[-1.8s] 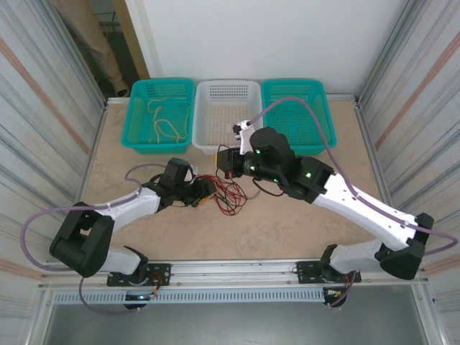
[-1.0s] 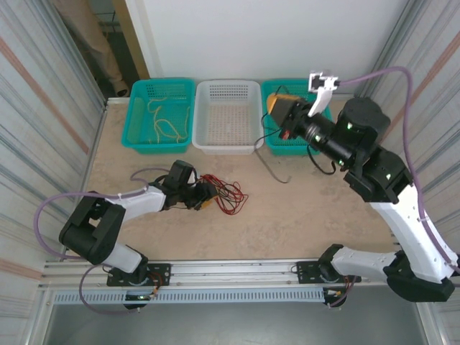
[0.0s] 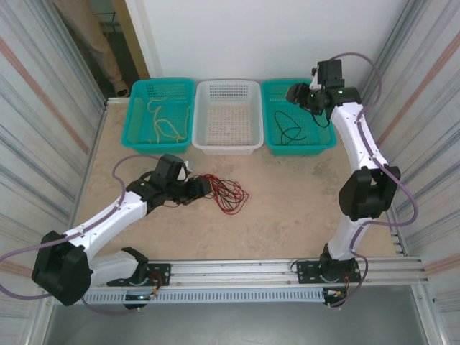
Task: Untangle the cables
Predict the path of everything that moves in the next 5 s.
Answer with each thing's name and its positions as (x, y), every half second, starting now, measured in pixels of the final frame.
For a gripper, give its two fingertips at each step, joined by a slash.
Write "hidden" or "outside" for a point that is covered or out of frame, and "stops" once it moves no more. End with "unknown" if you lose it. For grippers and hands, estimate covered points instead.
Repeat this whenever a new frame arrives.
black cable: (227, 194) (227, 194) (227, 194) (228, 196) (229, 197) (230, 197) (230, 204) stops
black cable: (217, 190) (216, 190) (215, 190) (213, 190) (213, 190) (213, 190) (210, 189) (208, 190) stops
red cable: (220, 188) (219, 188) (218, 188) (218, 189) (218, 191) (217, 192) (215, 176) (218, 160) (224, 145) (223, 126) (220, 124)
robot's left gripper: (202, 195)/(212, 190) (198, 189)/(208, 184) (196, 190)/(204, 185) (207, 181)/(213, 177) (211, 177)/(213, 176) (213, 177)/(213, 177) (217, 156)/(217, 156) (218, 145)/(218, 145) (220, 129)/(221, 130) (222, 103)/(222, 103) (214, 91)/(219, 88)
robot's right gripper: (290, 97)/(303, 103) (240, 167)/(250, 167) (216, 189)/(224, 189) (225, 194)/(226, 194) (225, 194)/(225, 194) (225, 191)/(227, 191) (225, 164)/(240, 166) (219, 162)/(232, 163) (236, 161)/(249, 164) (250, 177)/(263, 181) (247, 180)/(261, 183)

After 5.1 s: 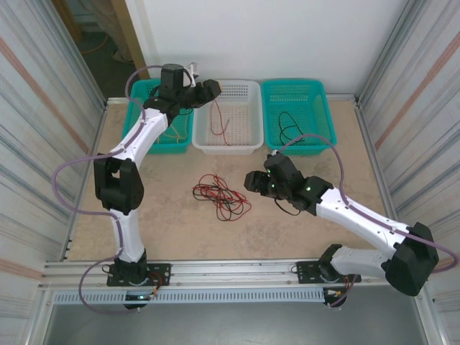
black cable: (230, 206) (230, 206) (230, 206) (230, 205) (229, 204) (227, 197) (228, 185) (232, 169) (253, 150) (286, 131) (290, 128)
robot's left gripper: (213, 94)/(221, 89) (198, 126)/(208, 121) (188, 187)/(195, 183) (190, 192)/(196, 189) (194, 193)/(200, 189) (203, 195)/(209, 192) (215, 189)/(221, 186) (215, 191)/(222, 188) (211, 190)/(217, 187) (194, 187)/(202, 183) (187, 189)/(195, 184)
robot's right gripper: (248, 180)/(262, 184) (249, 179)/(263, 182) (227, 184)/(238, 185) (216, 196)/(223, 197) (216, 191)/(221, 192) (216, 190)/(216, 190) (214, 168)/(214, 168) (222, 154)/(222, 154) (245, 132)/(245, 132) (298, 104)/(299, 104) (296, 95)/(304, 100)

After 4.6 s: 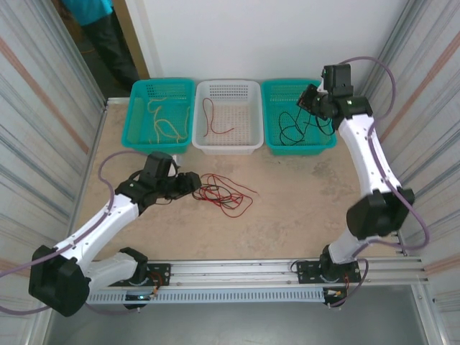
black cable: (216, 193) (216, 193) (216, 193) (216, 193) (216, 193) (214, 186) (209, 179) (208, 174) (209, 161) (215, 151) (213, 152)
red cable: (218, 195) (218, 195) (218, 195) (218, 195) (218, 195) (220, 189) (220, 193) (224, 202) (221, 193) (220, 185) (223, 194)
robot's left gripper: (192, 187)/(201, 183) (188, 189)/(196, 185) (193, 195)/(200, 191) (198, 195)/(201, 194) (200, 194)/(202, 192) (206, 184)/(206, 184) (207, 164)/(207, 164) (205, 157)/(205, 158) (209, 146)/(209, 146) (207, 135)/(207, 135) (198, 139)/(198, 139)
robot's right gripper: (302, 100)/(303, 101) (295, 100)/(303, 105) (259, 151)/(270, 153) (230, 195)/(239, 194) (223, 188)/(232, 187) (219, 188)/(231, 187) (216, 180)/(229, 180) (225, 177)/(239, 178) (209, 181)/(223, 177) (220, 184)/(230, 184) (222, 176)/(237, 173)

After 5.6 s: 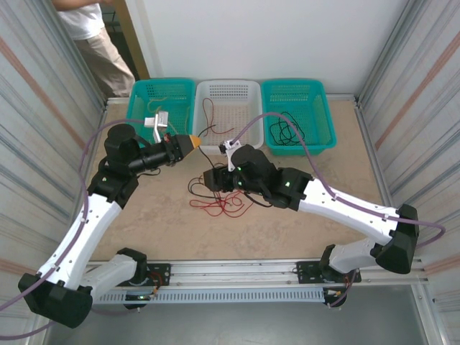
black cable: (210, 155) (212, 153) (225, 136) (249, 132) (272, 129) (291, 126) stops
robot's left gripper: (200, 142)/(200, 142) (197, 146)/(200, 144) (186, 174)/(198, 167) (187, 184)/(198, 178) (190, 189)/(199, 183) (191, 190)/(200, 185) (201, 191)/(209, 187) (208, 186)/(213, 183) (210, 182)/(214, 180) (215, 184)/(216, 184) (215, 173)/(215, 173)
robot's right gripper: (206, 174)/(219, 169) (214, 168)/(215, 167) (228, 132)/(229, 132) (246, 103)/(247, 103) (291, 80)/(293, 81) (287, 110)/(298, 116) (244, 178)/(257, 178) (237, 183)/(251, 183) (235, 180)/(248, 180) (236, 178)/(249, 179) (235, 176)/(250, 177)

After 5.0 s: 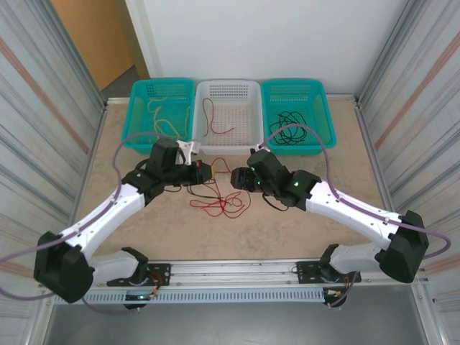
red cable: (230, 190) (224, 171) (220, 142) (212, 113) (220, 122) (227, 131) stops
red cable: (216, 203) (215, 199) (218, 192) stops
robot's left gripper: (215, 173)/(215, 173) (210, 152)/(210, 152) (196, 128)/(196, 128) (190, 78)/(190, 79) (201, 47)/(201, 47) (205, 108)/(214, 102) (189, 157)/(199, 155) (201, 191)/(210, 191) (209, 186)/(222, 188) (207, 184)/(218, 185) (228, 176)/(238, 179)
robot's right gripper: (235, 176)/(250, 177) (233, 172)/(249, 172) (234, 174)/(249, 176) (241, 188)/(255, 191) (246, 190)/(260, 194) (247, 190)/(263, 194) (239, 186)/(257, 187) (246, 185)/(261, 188) (247, 187)/(262, 190) (249, 187)/(263, 190) (255, 184)/(269, 188)

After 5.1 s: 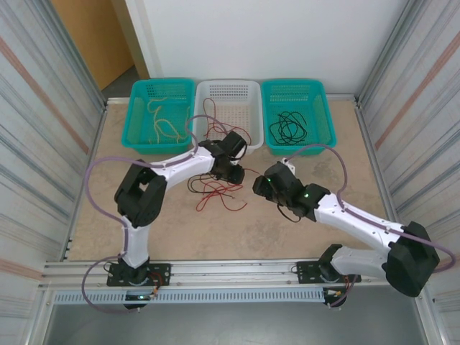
red cable: (218, 190) (215, 189) (218, 176) (219, 180) (230, 158) (231, 141) (229, 143) (228, 147) (229, 145) (231, 141) (232, 139)
robot's left gripper: (230, 177)/(239, 180) (235, 181)/(236, 182) (238, 154)/(238, 155) (228, 157)/(228, 157) (235, 137)/(235, 137) (230, 118)/(230, 118) (226, 116)/(226, 116) (226, 121)/(226, 121) (223, 121)/(223, 120) (222, 122)/(223, 121) (220, 130)/(225, 125)
robot's right gripper: (258, 184)/(272, 189) (260, 184)/(274, 189) (258, 181)/(271, 186) (234, 173)/(249, 173) (226, 173)/(241, 172) (236, 182)/(250, 182) (242, 167)/(257, 165) (228, 162)/(244, 158) (234, 161)/(236, 161) (237, 162)/(238, 162) (242, 156)/(242, 156)

